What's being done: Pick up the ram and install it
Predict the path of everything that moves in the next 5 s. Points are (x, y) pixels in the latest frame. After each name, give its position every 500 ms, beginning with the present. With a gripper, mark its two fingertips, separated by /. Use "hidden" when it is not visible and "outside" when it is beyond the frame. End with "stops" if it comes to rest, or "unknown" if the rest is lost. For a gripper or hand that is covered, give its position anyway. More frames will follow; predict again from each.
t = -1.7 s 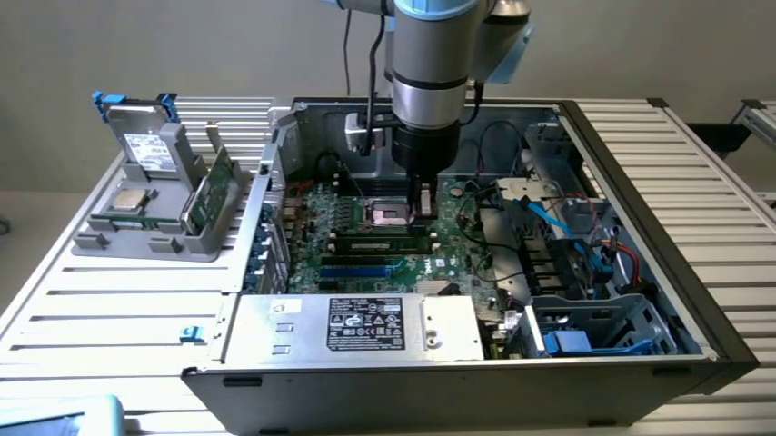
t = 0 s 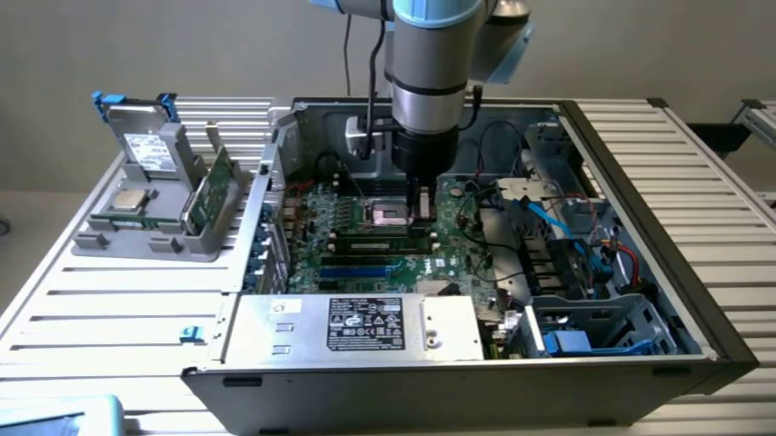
gripper: (417, 234)/(417, 235) (416, 235)/(416, 236) (416, 236)/(416, 237) (416, 236)/(416, 236) (407, 231)/(407, 231) (393, 231)/(393, 232) (389, 233)/(389, 233) stops

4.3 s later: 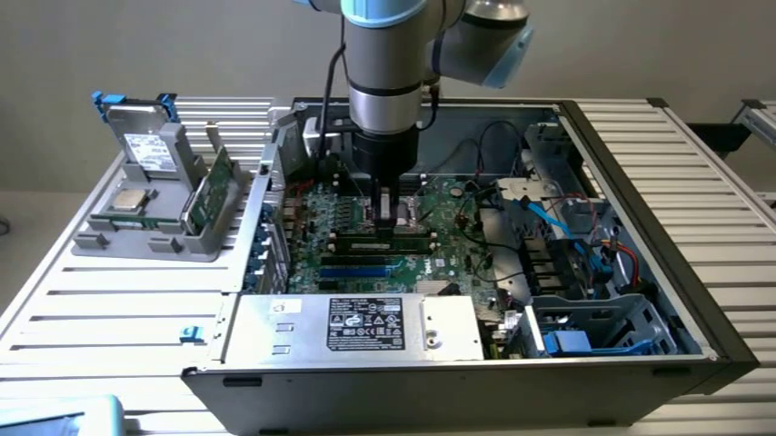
gripper: (385, 235)/(385, 236) (385, 236)/(385, 237) (385, 238)/(385, 238) (385, 237)/(385, 237) (385, 228)/(385, 228) (387, 219)/(387, 220) stops

